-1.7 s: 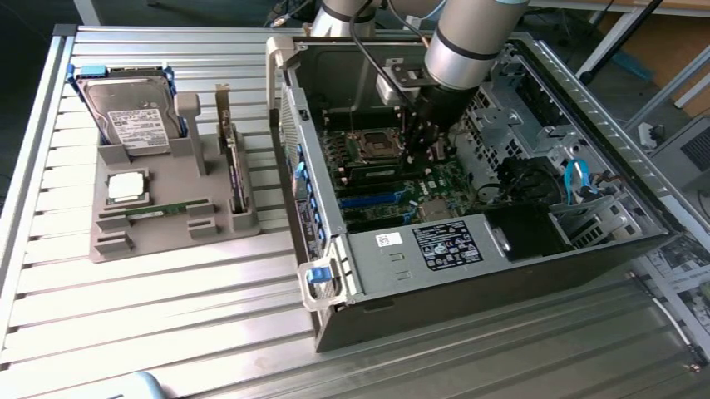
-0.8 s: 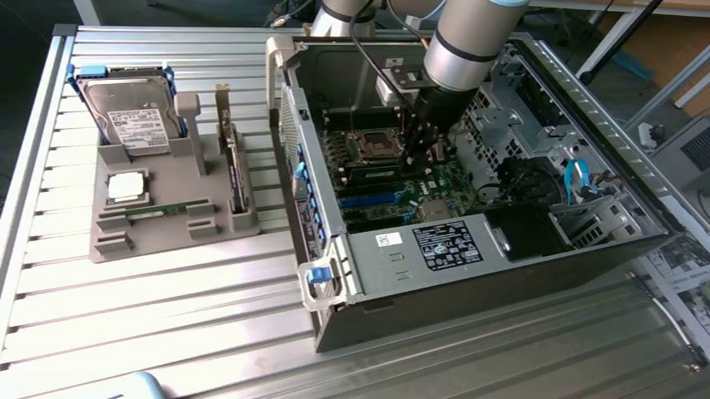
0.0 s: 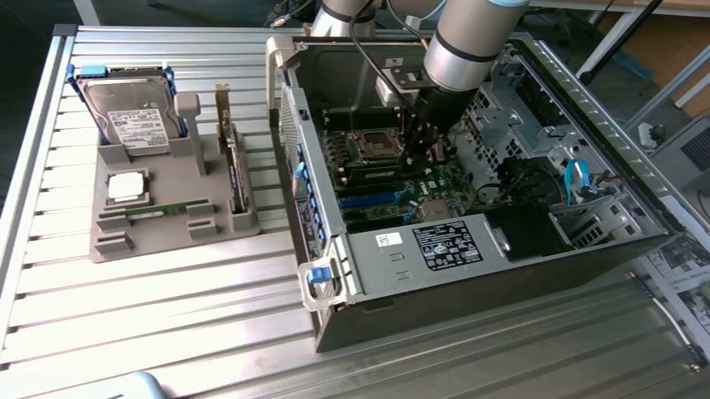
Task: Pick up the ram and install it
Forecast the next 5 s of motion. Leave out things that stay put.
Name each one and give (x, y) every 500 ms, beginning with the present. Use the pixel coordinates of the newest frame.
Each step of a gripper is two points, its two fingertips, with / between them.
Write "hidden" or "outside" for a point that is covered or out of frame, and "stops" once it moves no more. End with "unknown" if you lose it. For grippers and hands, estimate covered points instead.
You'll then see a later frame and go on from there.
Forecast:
black robot gripper: (405, 172)/(403, 167) (406, 174)/(402, 165) (406, 174)/(402, 163) (407, 173)/(403, 162) (408, 168)/(404, 158) (411, 162)/(406, 152) (414, 155)/(409, 145) (418, 147)/(413, 137) (421, 141)/(415, 131) (424, 134)/(418, 124) (425, 130)/(420, 120)

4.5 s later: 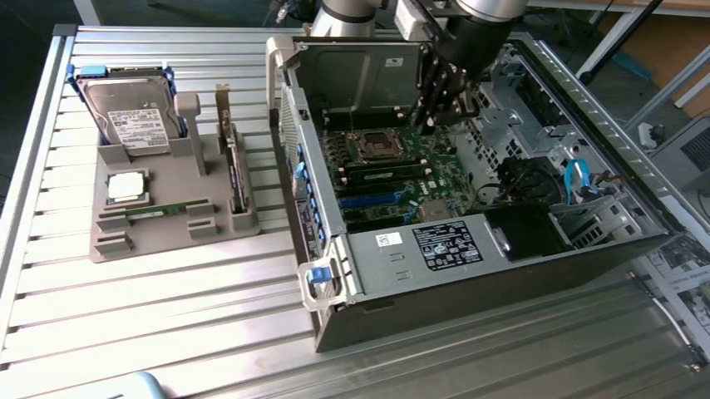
black robot gripper: (424, 134)/(418, 124) (425, 130)/(420, 120) (427, 126)/(421, 116) (428, 123)/(423, 113) (428, 123)/(423, 113) (428, 123)/(423, 113) (428, 120)/(425, 114) (429, 120)/(426, 115) (436, 119)/(433, 115) (443, 119)/(440, 114) (446, 119)/(443, 115)

